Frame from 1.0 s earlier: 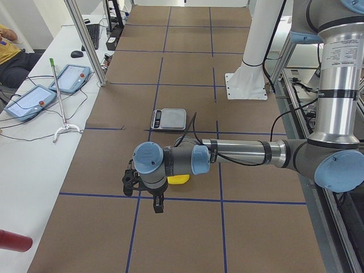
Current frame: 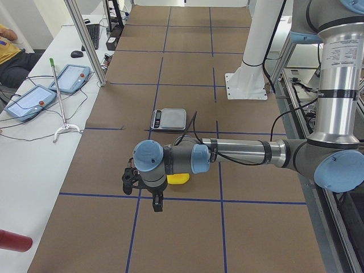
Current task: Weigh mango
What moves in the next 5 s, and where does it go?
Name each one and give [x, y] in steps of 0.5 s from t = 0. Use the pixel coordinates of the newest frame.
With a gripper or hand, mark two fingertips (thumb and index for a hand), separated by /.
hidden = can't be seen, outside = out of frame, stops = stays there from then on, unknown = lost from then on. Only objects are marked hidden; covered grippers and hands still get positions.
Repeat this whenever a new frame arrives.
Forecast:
yellow mango: [177, 178] [177, 178] [177, 178] [177, 178] [177, 178] [177, 178] [177, 178] [177, 178] [177, 172] [177, 165] [177, 158]
black robot gripper: [158, 211]/[160, 193] [157, 210]/[159, 192] [156, 208]/[157, 191] [156, 204]/[157, 187] [157, 198]/[158, 182] [157, 192]/[159, 177] [162, 190]/[164, 175] [167, 189]/[169, 174] [170, 182]/[171, 168] [171, 174]/[172, 161] [173, 166]/[174, 155]

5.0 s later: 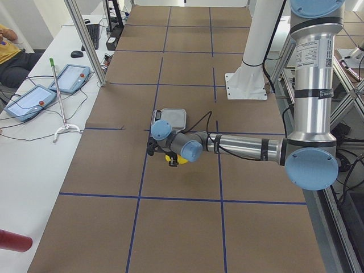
yellow mango: [177, 158] [173, 133] [170, 110] [169, 112] [168, 114] stops
black robot gripper: [173, 165]/[174, 155] [170, 139]/[171, 130] [168, 116]/[169, 107] [167, 117]/[168, 109] [166, 119]/[167, 110] [164, 132]/[166, 122] [161, 163]/[165, 151] [158, 195]/[163, 180] [158, 206]/[164, 190] [160, 205]/[165, 188] [162, 202]/[166, 185]
seated person's hand: [15, 35]/[16, 39] [15, 35]/[16, 39] [15, 35]/[16, 39] [15, 35]/[16, 39] [14, 35]/[16, 39] [17, 37]/[19, 41] [24, 42]/[27, 45] [31, 48]/[35, 50] [34, 51]/[38, 53] [40, 52]/[43, 55] [56, 51]/[60, 54]

